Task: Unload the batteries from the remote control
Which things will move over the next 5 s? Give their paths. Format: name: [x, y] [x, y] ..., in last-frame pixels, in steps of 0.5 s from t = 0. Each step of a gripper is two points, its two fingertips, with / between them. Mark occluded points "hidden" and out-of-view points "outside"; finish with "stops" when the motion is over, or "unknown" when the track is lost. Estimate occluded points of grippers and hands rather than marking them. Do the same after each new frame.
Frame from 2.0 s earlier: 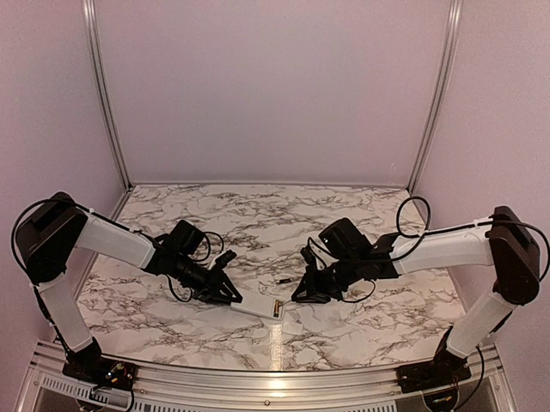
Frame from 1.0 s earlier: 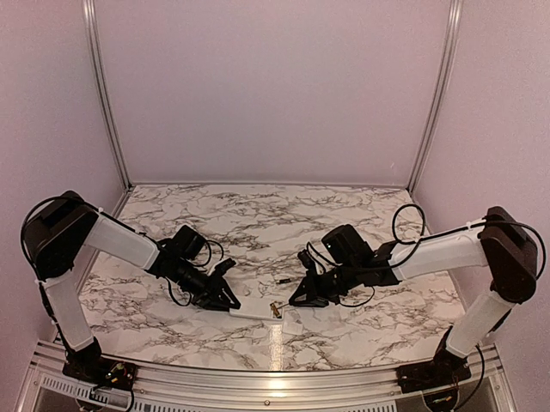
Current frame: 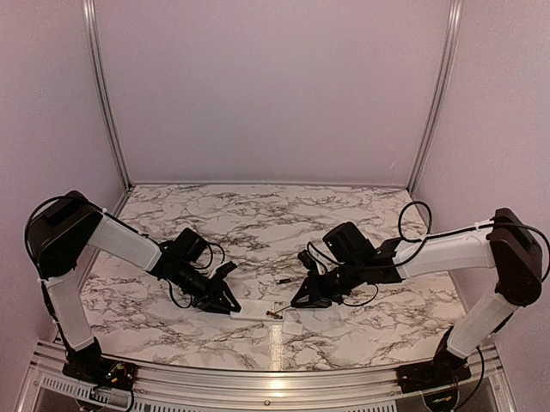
white remote control: [258, 310] [258, 310] [258, 310] [259, 310] [258, 309] [252, 296] [249, 289] stops
gold and black battery: [274, 315] [275, 315] [277, 316] [279, 317] [282, 315] [275, 304] [272, 297] [272, 294] stops
small clear-handled screwdriver: [293, 305] [290, 304] [291, 306] [292, 309] [297, 315] [291, 315] [288, 297] [286, 282] [281, 286] [277, 287] [277, 281]
robot's left gripper: [233, 314]/[237, 312] [234, 314]/[238, 312] [234, 314]/[238, 312] [234, 314]/[239, 312] [234, 314]/[239, 312] [228, 298]/[233, 298] [224, 290]/[229, 290] stops
robot's right gripper: [292, 304]/[295, 305] [290, 303]/[292, 304] [289, 306]/[292, 307] [290, 308]/[293, 308] [299, 315]/[302, 316] [293, 316]/[295, 316] [285, 281]/[287, 281] [288, 283]/[291, 284] [281, 283]/[283, 283] [277, 288]/[280, 288] [280, 276]/[282, 276]

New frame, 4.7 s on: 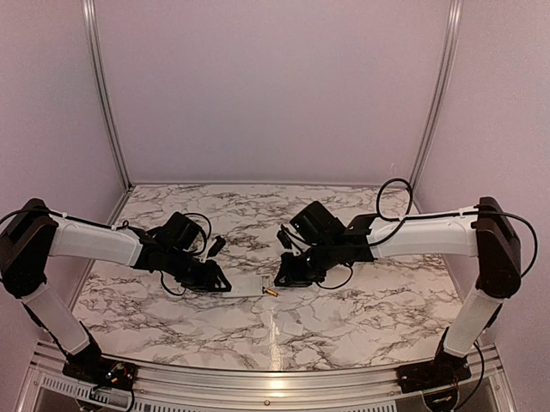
gold and black battery: [271, 293] [270, 292] [270, 304] stops
small clear-handled screwdriver: [277, 283] [278, 278] [279, 285] [284, 275] [311, 250] [326, 248] [329, 251] [331, 266] [333, 276] stops
robot's left gripper: [222, 290]/[228, 290] [222, 290]/[227, 290] [221, 289]/[227, 289] [221, 289]/[226, 289] [201, 295]/[219, 294] [181, 275]/[212, 275] [158, 255]/[187, 253] [152, 261]/[183, 259] [153, 262]/[184, 260] [155, 248]/[186, 247] [156, 228]/[189, 229]
robot's right gripper: [277, 283]/[280, 283] [277, 275]/[280, 275] [278, 286]/[281, 285] [282, 277]/[285, 277] [311, 244]/[314, 244] [331, 239]/[335, 238] [334, 243]/[337, 242] [330, 254]/[334, 254] [328, 266]/[334, 266] [319, 216]/[332, 216] [317, 180]/[338, 180]

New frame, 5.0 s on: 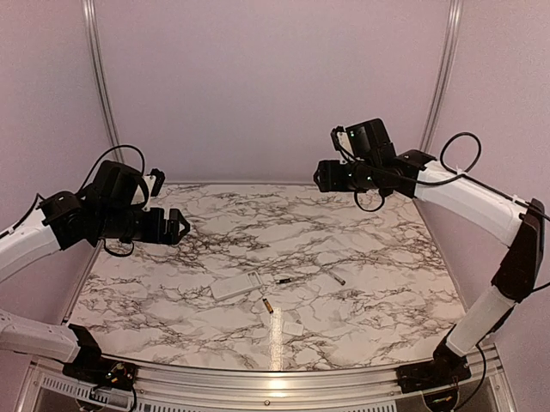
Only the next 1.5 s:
robot's left gripper: [156, 226]/[189, 227] [147, 201]/[183, 201] [127, 175]/[165, 167] [125, 174]/[163, 164]
robot's right gripper: [316, 178]/[339, 178] [326, 159]/[358, 161] [366, 154]/[392, 162] [374, 165]/[400, 172]

